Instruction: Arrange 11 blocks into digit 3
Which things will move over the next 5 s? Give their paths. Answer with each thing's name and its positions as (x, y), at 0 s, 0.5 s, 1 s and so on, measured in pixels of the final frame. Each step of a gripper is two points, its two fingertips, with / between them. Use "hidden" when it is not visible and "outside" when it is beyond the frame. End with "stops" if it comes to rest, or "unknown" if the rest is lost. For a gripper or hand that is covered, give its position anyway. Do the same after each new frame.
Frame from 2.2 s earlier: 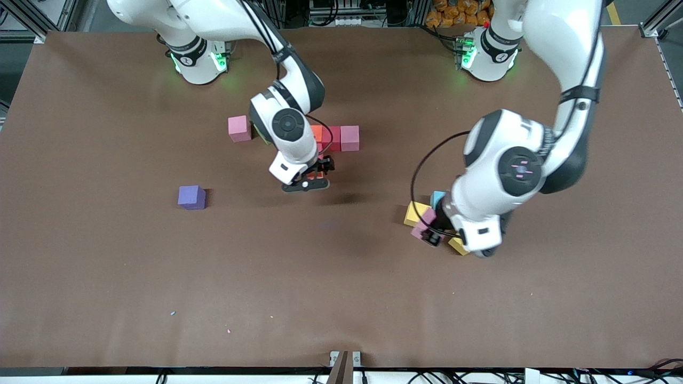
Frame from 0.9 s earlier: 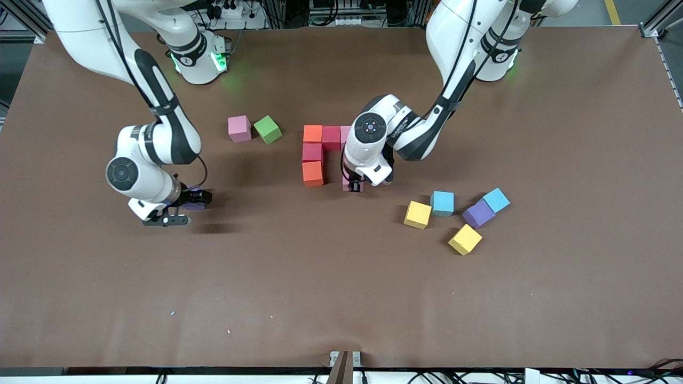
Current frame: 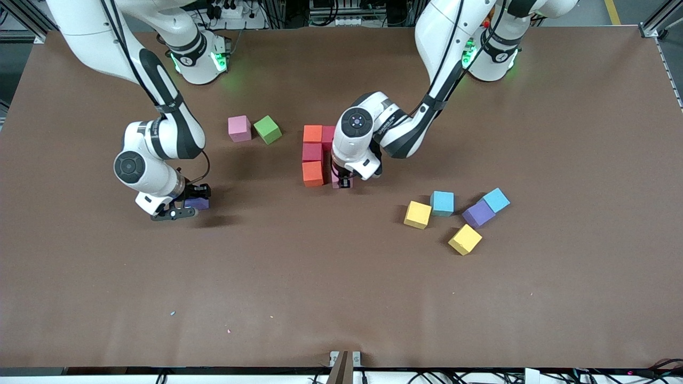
purple block: (196, 198) (214, 206) (245, 211) (259, 219) (272, 214) (284, 209) (299, 207) (306, 203) (309, 200) stops
robot's left gripper: (341, 184)/(339, 169) (335, 182)/(333, 168) (331, 181)/(330, 166) (330, 180)/(329, 165) (329, 183)/(329, 160) (327, 181)/(329, 155) (359, 187)/(363, 159) (406, 208)/(409, 179) (418, 222)/(425, 194) (418, 230)/(424, 203) (416, 230)/(423, 203)
robot's right gripper: (188, 199)/(205, 197) (205, 205)/(222, 201) (236, 205)/(254, 202) (251, 217)/(268, 215) (251, 216)/(269, 214) (274, 205)/(291, 205) (291, 202)/(307, 201) (299, 199)/(315, 199) (302, 196)/(318, 196) stops

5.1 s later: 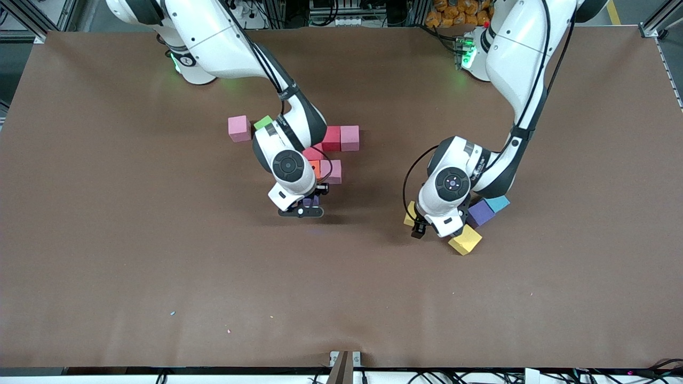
yellow block: (417, 214) (404, 210) (385, 201) (367, 186) (359, 177) (356, 175) stops
pink block: (239, 128) (239, 128) (239, 128) hidden hidden (239, 128) (239, 128) (239, 128) hidden hidden (242, 147)
robot's left gripper: (416, 230)/(423, 204) (412, 224)/(416, 208) (384, 210)/(384, 193) (362, 188)/(362, 173) (360, 184)/(359, 169) (355, 183)/(354, 168) (352, 182)/(352, 167) (352, 182)/(351, 168) (351, 181)/(350, 166) (351, 186)/(350, 160) (347, 176)/(347, 149)
robot's right gripper: (301, 194)/(317, 194) (302, 193)/(317, 193) (302, 191)/(319, 191) (289, 192)/(318, 193) (234, 189)/(263, 189) (226, 149)/(254, 148) (229, 136)/(255, 132) (229, 132)/(254, 129) (226, 134)/(252, 129) (230, 133)/(247, 130) (233, 140)/(248, 137)

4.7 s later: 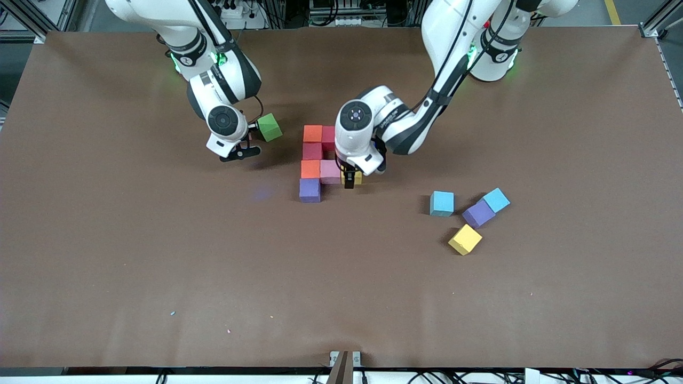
pink block: hidden (242, 148) (238, 168) (247, 208) (266, 215) (285, 222) (299, 222) (307, 217) (309, 213) stops
robot's left gripper: (348, 184)/(348, 158) (352, 174)/(354, 146) (391, 195)/(397, 166) (435, 220)/(449, 192) (448, 234)/(468, 211) (461, 252)/(481, 231) (462, 257)/(481, 236) (461, 257)/(479, 236) (461, 258)/(480, 237) (462, 256)/(481, 234) (460, 252)/(479, 232)
robot's right gripper: (231, 133)/(247, 130) (232, 148)/(247, 145) (226, 172)/(243, 168) (236, 213)/(253, 209) (247, 231)/(263, 228) (277, 232)/(294, 231) (291, 226)/(307, 226) (298, 220)/(314, 220) (300, 216)/(316, 215) stops

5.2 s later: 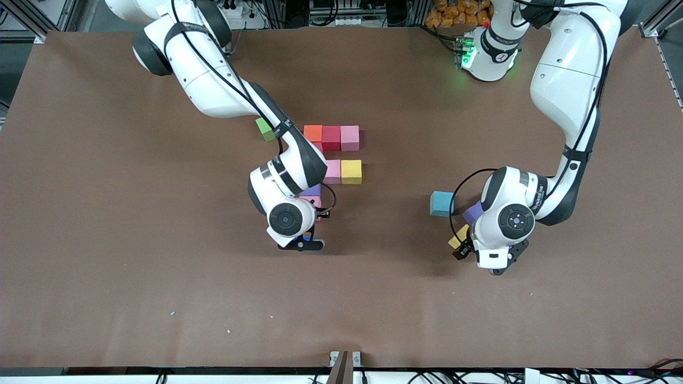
yellow block: (464, 240) (455, 239) (422, 229) (378, 214) (352, 210) (342, 208) (340, 208) (337, 208) stops
robot's left gripper: (460, 252)/(478, 232) (456, 250)/(468, 236) (419, 243)/(427, 227) (379, 222)/(383, 205) (352, 217)/(356, 200) (343, 219)/(346, 201) (341, 217)/(344, 200) (337, 217)/(340, 200) (338, 217)/(339, 200) (337, 221)/(337, 204) (334, 221)/(334, 203)
robot's right gripper: (300, 212)/(319, 212) (298, 211)/(326, 212) (270, 215)/(300, 214) (183, 239)/(217, 238) (125, 223)/(159, 220) (112, 187)/(146, 182) (77, 164)/(116, 157) (50, 149)/(95, 141) (28, 140)/(75, 133) stops

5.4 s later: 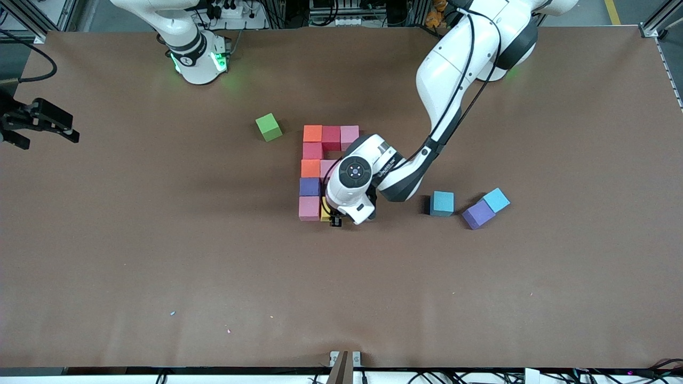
robot's left gripper: (333, 219)/(333, 202) (335, 225)/(335, 199) (330, 227)/(330, 199) (349, 221)/(357, 192) (399, 206)/(425, 191) (429, 204)/(460, 203) (435, 205)/(464, 205) (433, 207)/(462, 207) (431, 206)/(459, 206) (430, 204)/(459, 204) (435, 206)/(452, 205)

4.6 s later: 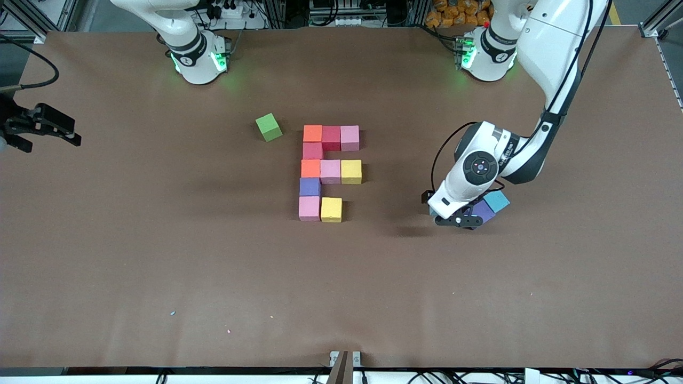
light blue block: (441, 205) (438, 207) (415, 212) (388, 215) (367, 215) (359, 213) (359, 213) (355, 212) (353, 212) stops
robot's left gripper: (430, 204)/(459, 204) (434, 207)/(451, 206) (409, 214)/(424, 206) (378, 223)/(386, 210) (370, 224)/(372, 209) (362, 222)/(363, 206) (361, 221)/(361, 206) (357, 220)/(357, 204) (354, 221)/(355, 205) stops

